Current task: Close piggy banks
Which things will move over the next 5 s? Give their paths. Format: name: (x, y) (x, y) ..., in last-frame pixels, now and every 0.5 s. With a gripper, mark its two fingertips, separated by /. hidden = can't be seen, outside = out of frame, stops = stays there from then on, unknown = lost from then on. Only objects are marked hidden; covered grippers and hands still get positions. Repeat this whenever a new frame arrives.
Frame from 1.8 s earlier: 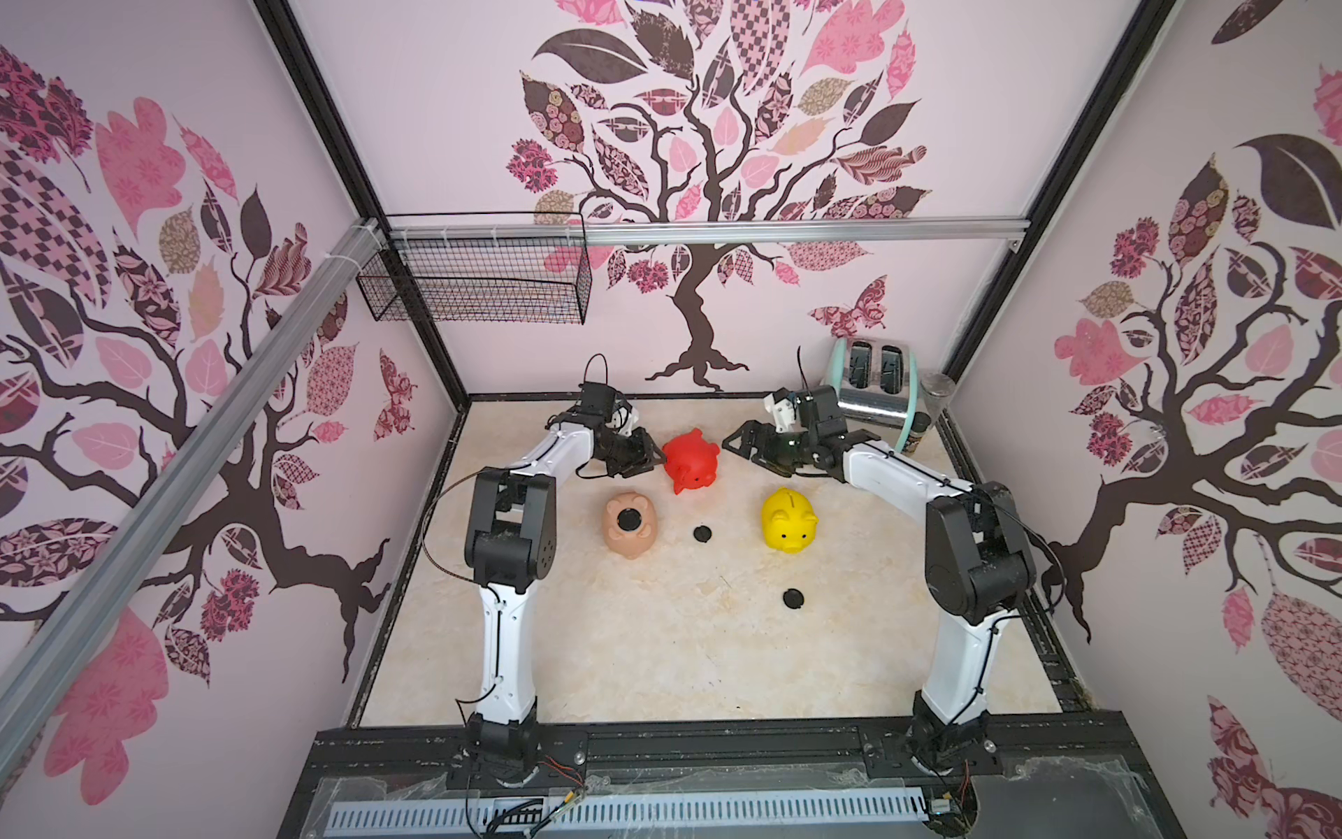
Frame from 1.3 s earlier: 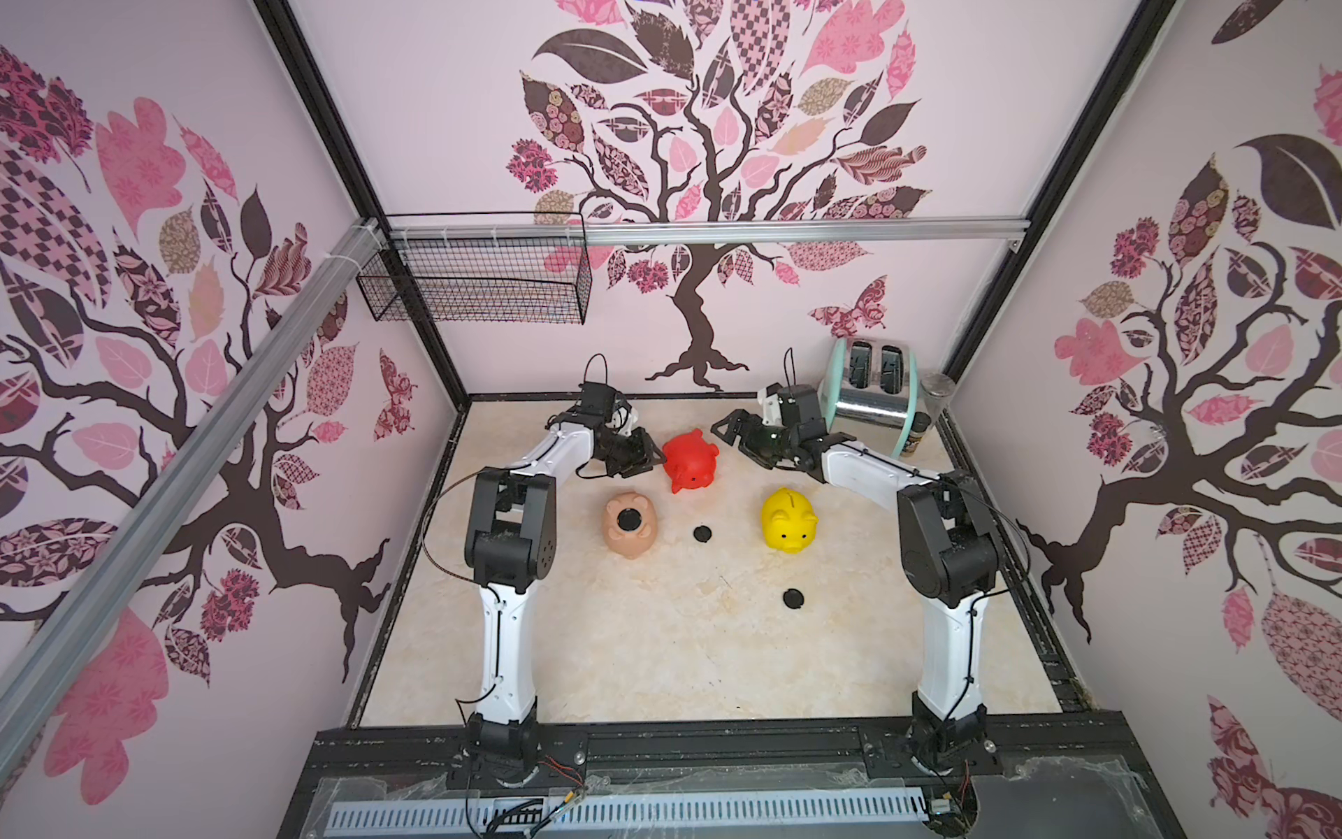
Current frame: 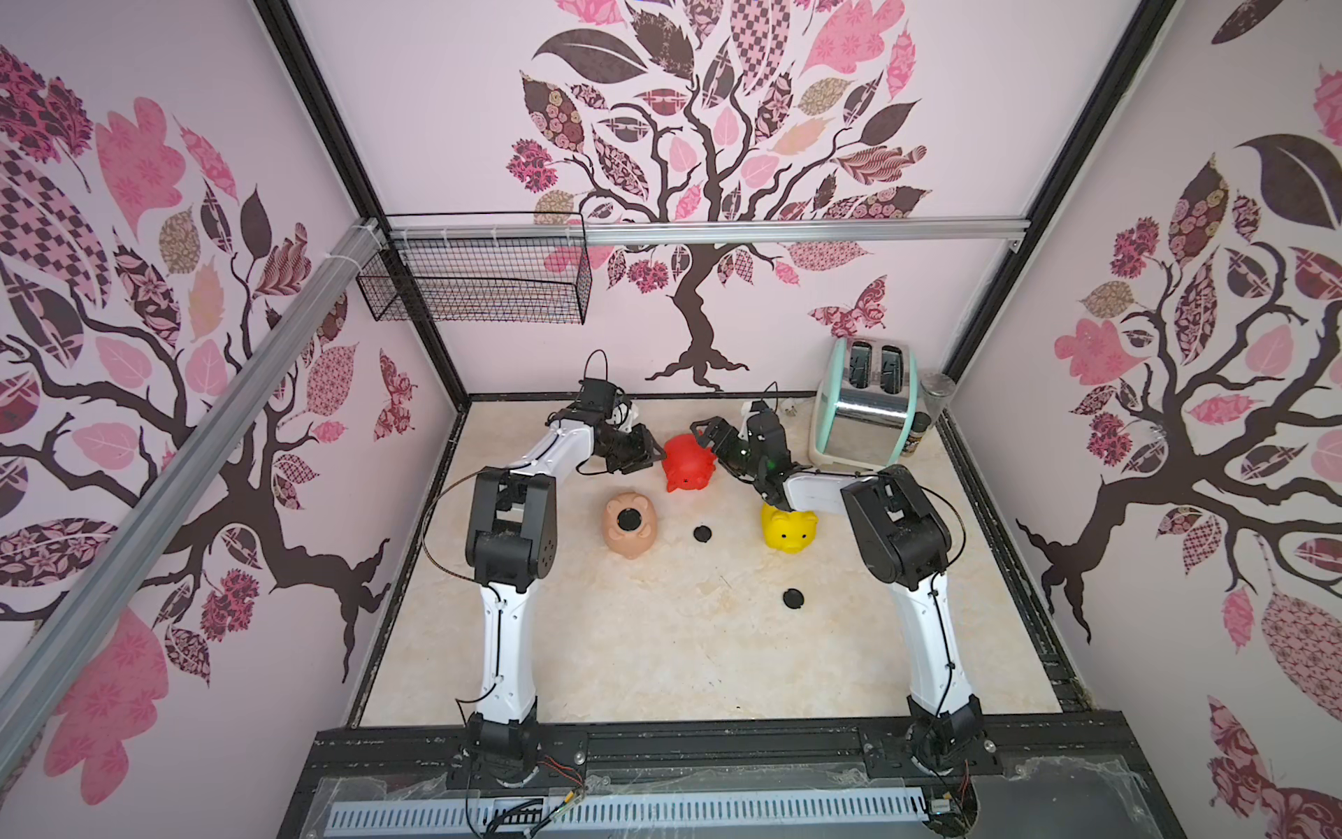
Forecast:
robot's right gripper: (691, 420)/(712, 440) (685, 413)/(706, 433) (683, 413)/(703, 434) (681, 410)/(701, 430) (676, 411)/(697, 430) (665, 407)/(686, 425) (645, 410)/(667, 428) (633, 404)/(660, 417) (656, 377)/(695, 382) (691, 408)/(732, 408) (702, 407)/(728, 408)

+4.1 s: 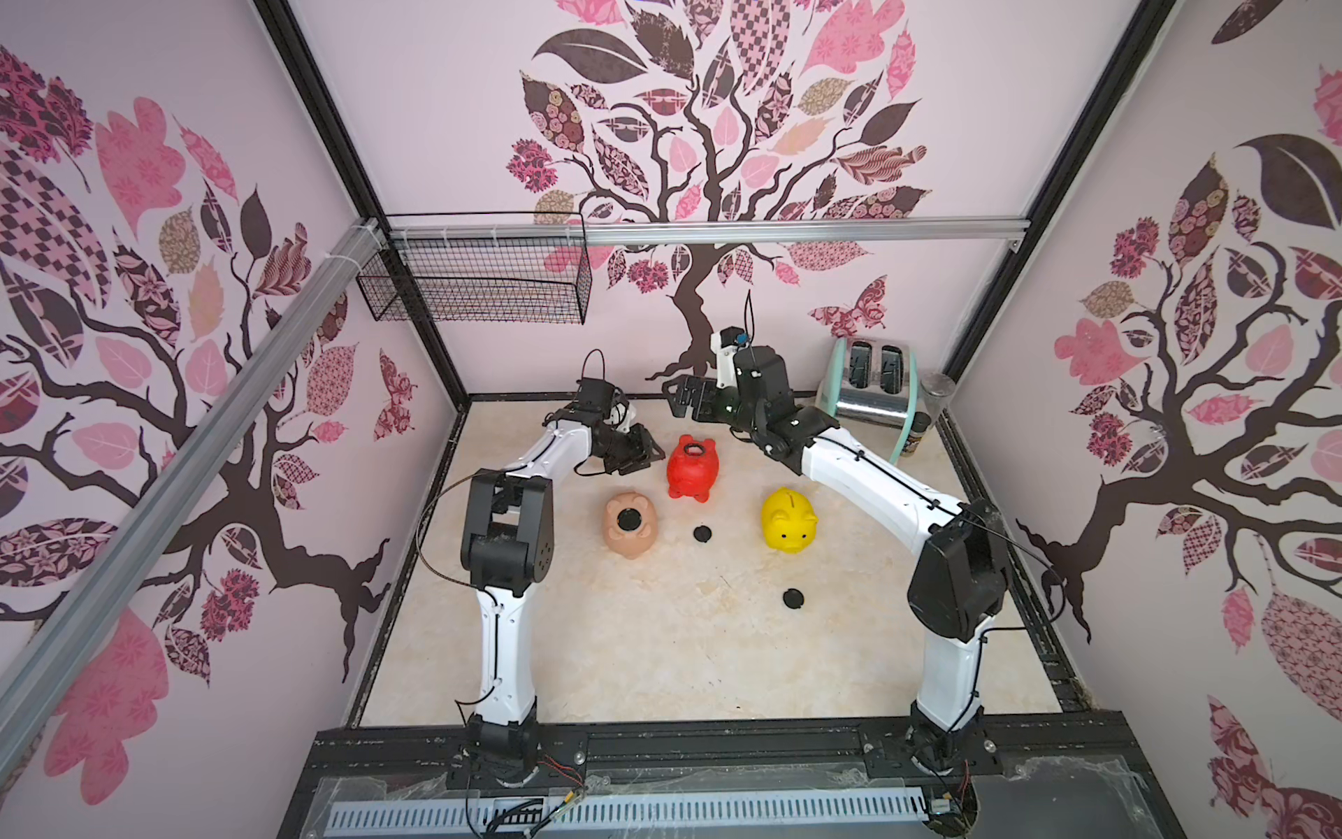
robot's left gripper: (648, 462)/(662, 454) (640, 459)/(657, 451) (657, 476)/(679, 471) (664, 484)/(692, 481) (664, 487)/(692, 485) (661, 489)/(690, 488) (656, 484)/(685, 482) (645, 481)/(674, 478) stops
robot's right gripper: (663, 382)/(704, 385) (701, 406)/(738, 406) (699, 411)/(725, 411) (699, 423)/(722, 422) (700, 425)/(724, 425) (706, 435)/(730, 434) (714, 440)/(740, 439) (709, 427)/(737, 426) (694, 412)/(720, 413) (695, 427)/(720, 428) (706, 435)/(732, 435)

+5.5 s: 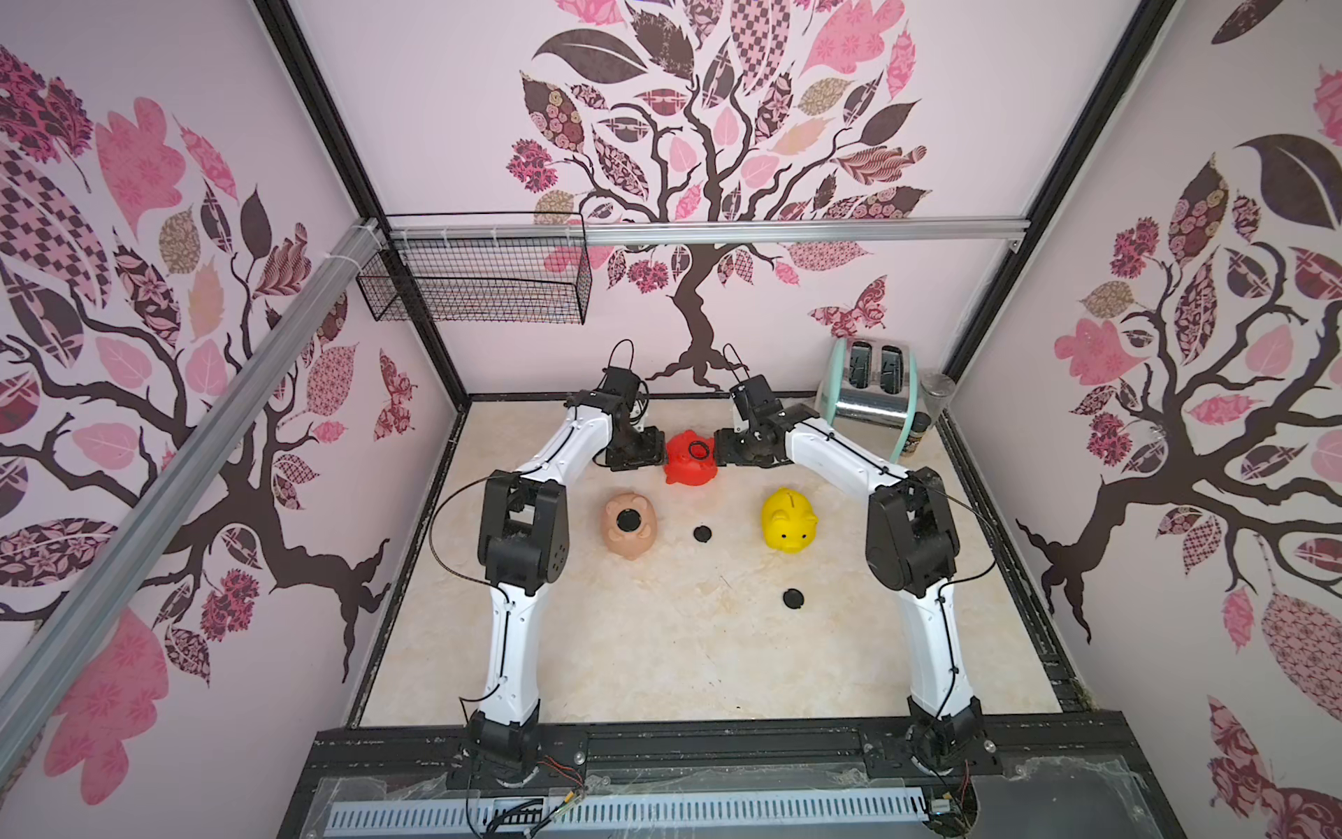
robot's left gripper: (636, 464)/(665, 460) (636, 460)/(663, 455) (637, 465)/(661, 460) (638, 470)/(661, 465) (640, 461)/(663, 455) (641, 463)/(664, 458) (617, 453)/(643, 448) (578, 489)/(609, 488) (553, 498)/(586, 497) stops
robot's right gripper: (711, 448)/(739, 447) (703, 421)/(731, 420) (681, 416)/(705, 418) (682, 431)/(705, 437) (685, 439)/(708, 446) (698, 430)/(724, 435) (709, 479)/(733, 479) (710, 523)/(718, 521) (700, 525)/(710, 522) stops

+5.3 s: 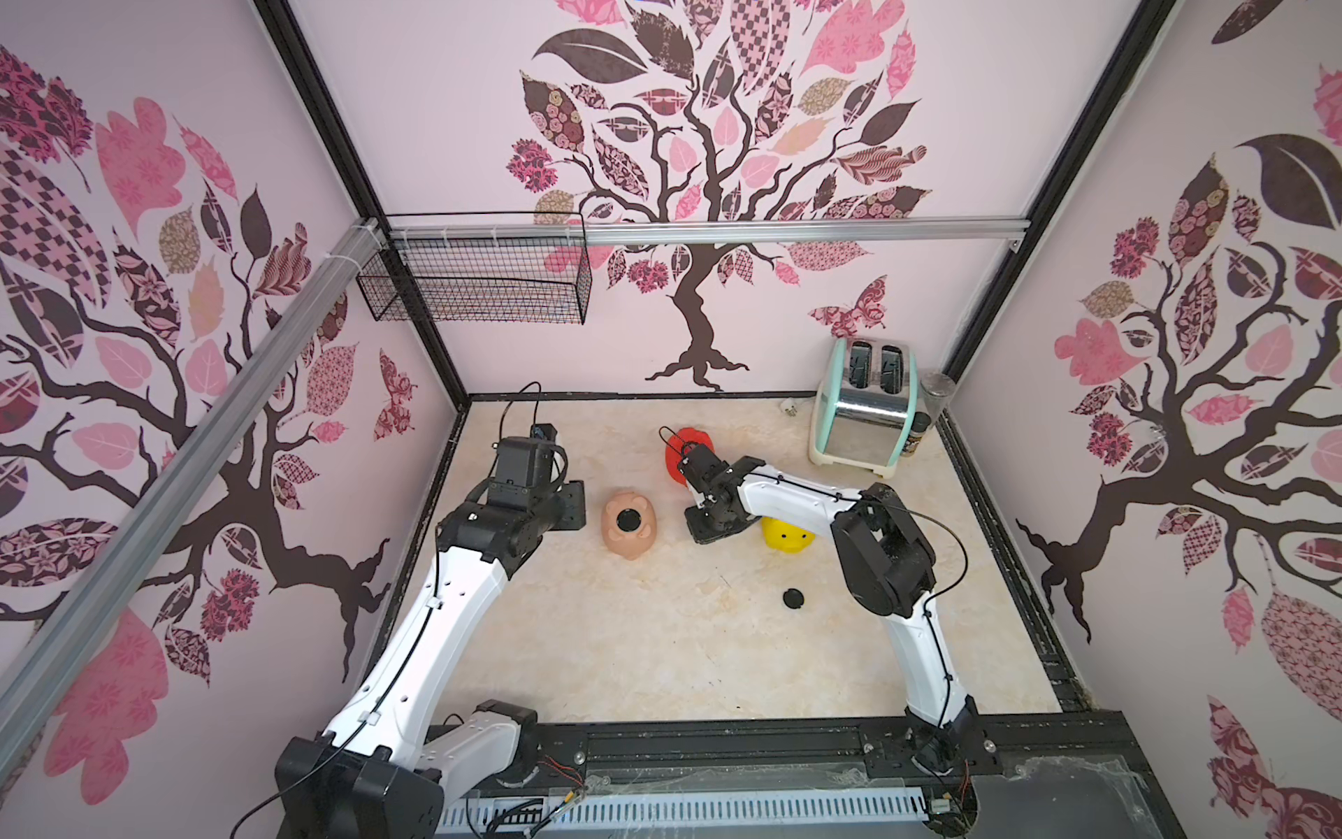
red piggy bank: (690, 457) (690, 457) (690, 457) (690, 457) (690, 457) (690, 457) (691, 461) (692, 466) (695, 492) stops
robot's left gripper: (551, 497)/(583, 496) (551, 498)/(583, 497) (551, 498)/(583, 497) (562, 491)/(593, 490) (624, 420)/(650, 413) (658, 407)/(677, 400) (667, 414)/(687, 405) (680, 432)/(698, 425) (680, 461)/(699, 453) (683, 468)/(703, 459) (671, 464)/(691, 453)
robot's right gripper: (699, 530)/(706, 528) (702, 529)/(705, 528) (706, 528)/(706, 528) (716, 472)/(716, 472) (738, 440)/(738, 440) (729, 441)/(729, 441) (728, 447)/(728, 447) (729, 456)/(729, 456) (728, 465)/(728, 465) (725, 478)/(725, 478) (715, 484)/(715, 484)

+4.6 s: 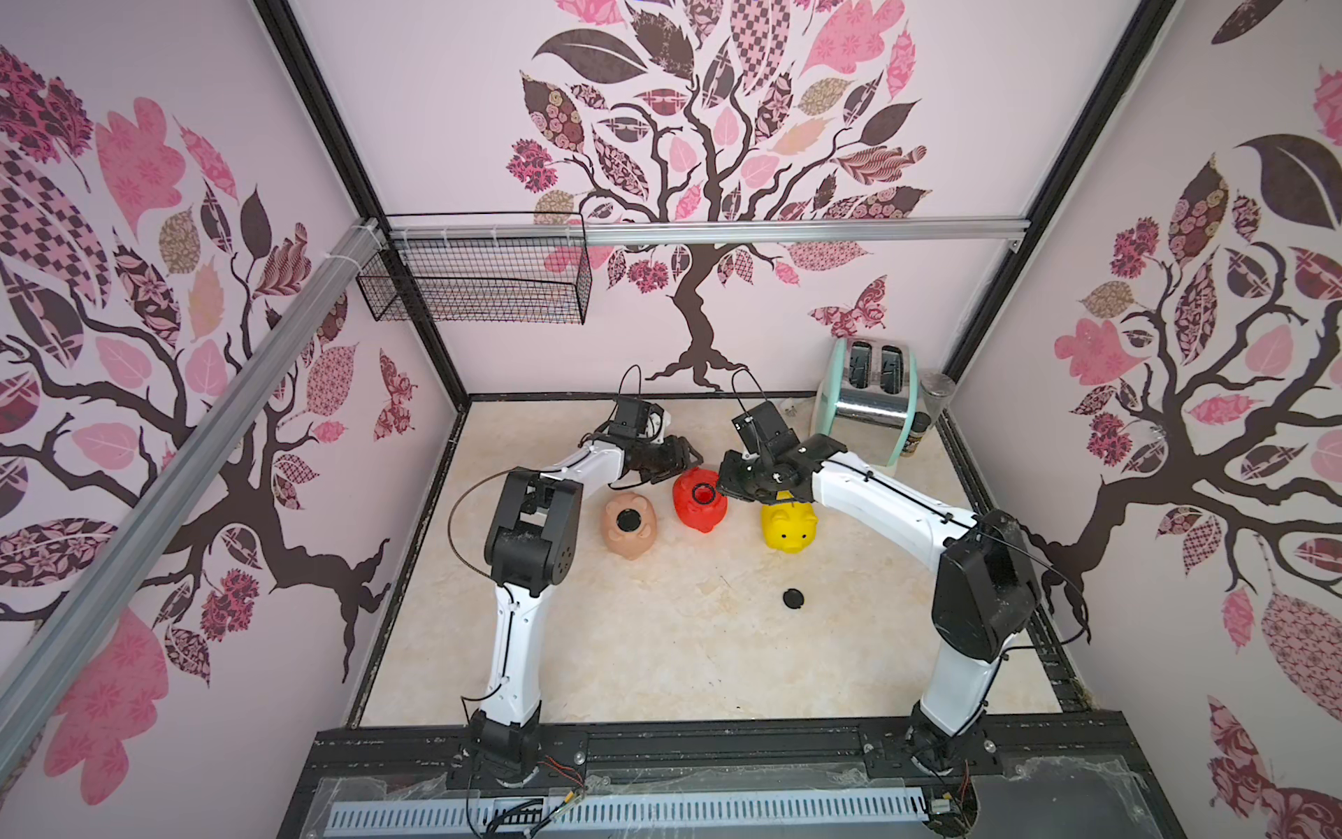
robot's right gripper: (722, 481)/(722, 481) (711, 484)/(711, 484) (704, 489)/(704, 489) (703, 486)/(703, 486) (702, 485)/(702, 485) (703, 485)/(703, 485) (704, 485)/(704, 485) (703, 485)/(703, 485) (711, 482)/(711, 482) (707, 480)/(707, 480) (694, 483)/(694, 483)

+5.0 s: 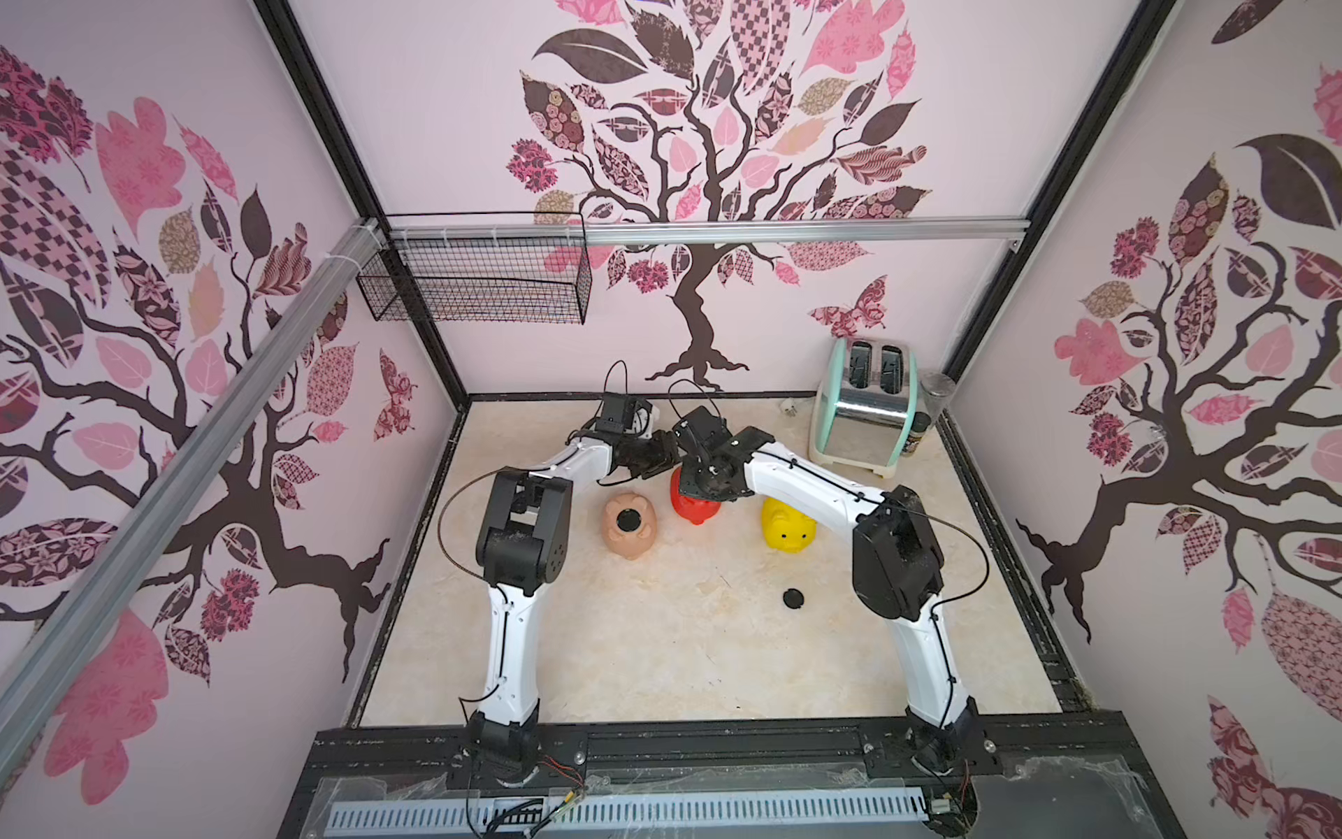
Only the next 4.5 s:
robot's right gripper: (695, 483)/(695, 483) (696, 481)/(696, 481) (699, 479)/(699, 479) (707, 479)/(707, 479) (707, 481)/(707, 481) (711, 483)/(711, 483) (714, 467)/(719, 471) (722, 456)/(732, 461) (724, 449)/(737, 454) (738, 441)/(765, 448)

